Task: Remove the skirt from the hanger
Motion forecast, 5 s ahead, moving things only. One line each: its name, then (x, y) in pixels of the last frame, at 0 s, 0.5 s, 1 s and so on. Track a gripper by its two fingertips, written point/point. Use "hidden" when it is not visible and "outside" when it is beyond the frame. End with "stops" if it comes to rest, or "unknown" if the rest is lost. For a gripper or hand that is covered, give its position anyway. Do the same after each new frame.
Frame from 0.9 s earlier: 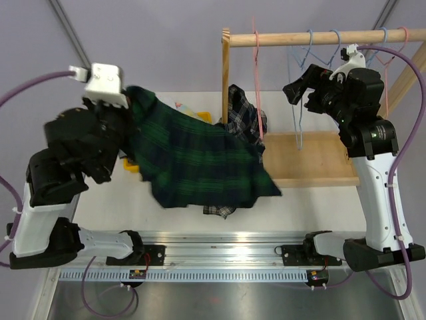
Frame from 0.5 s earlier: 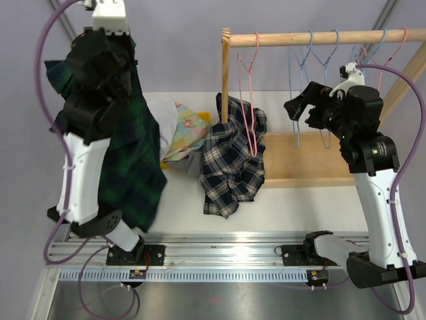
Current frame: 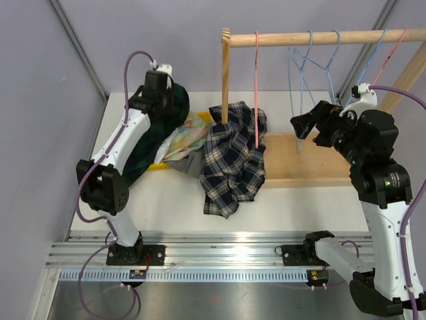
navy and white plaid skirt: (233, 157) (233, 157) (231, 156) (207, 147) (134, 124) (170, 127) (180, 143) stops
pink wire hanger: (256, 92) (248, 95) (249, 92) (249, 94) (247, 91) (256, 95) (252, 93) (257, 90) (257, 91) (254, 94) (252, 93)
robot's left gripper: (162, 105)/(169, 105) (166, 117)/(191, 122) (215, 159)/(218, 160) (177, 110)/(177, 111) (146, 33)/(146, 33) (149, 82)/(149, 82) (154, 135)/(173, 132) (129, 98)/(156, 93) (131, 158)/(156, 162) (121, 172)/(147, 178) (110, 171)/(137, 177)
robot's right gripper: (293, 119)/(317, 124) (291, 128)/(314, 133) (295, 133)/(318, 139) (297, 135)/(321, 141) (296, 134)/(319, 140) (297, 138)/(321, 143) (298, 140)/(322, 144) (306, 141)/(331, 143) (319, 164)/(346, 157) (318, 171)/(344, 165) (318, 171)/(344, 165)

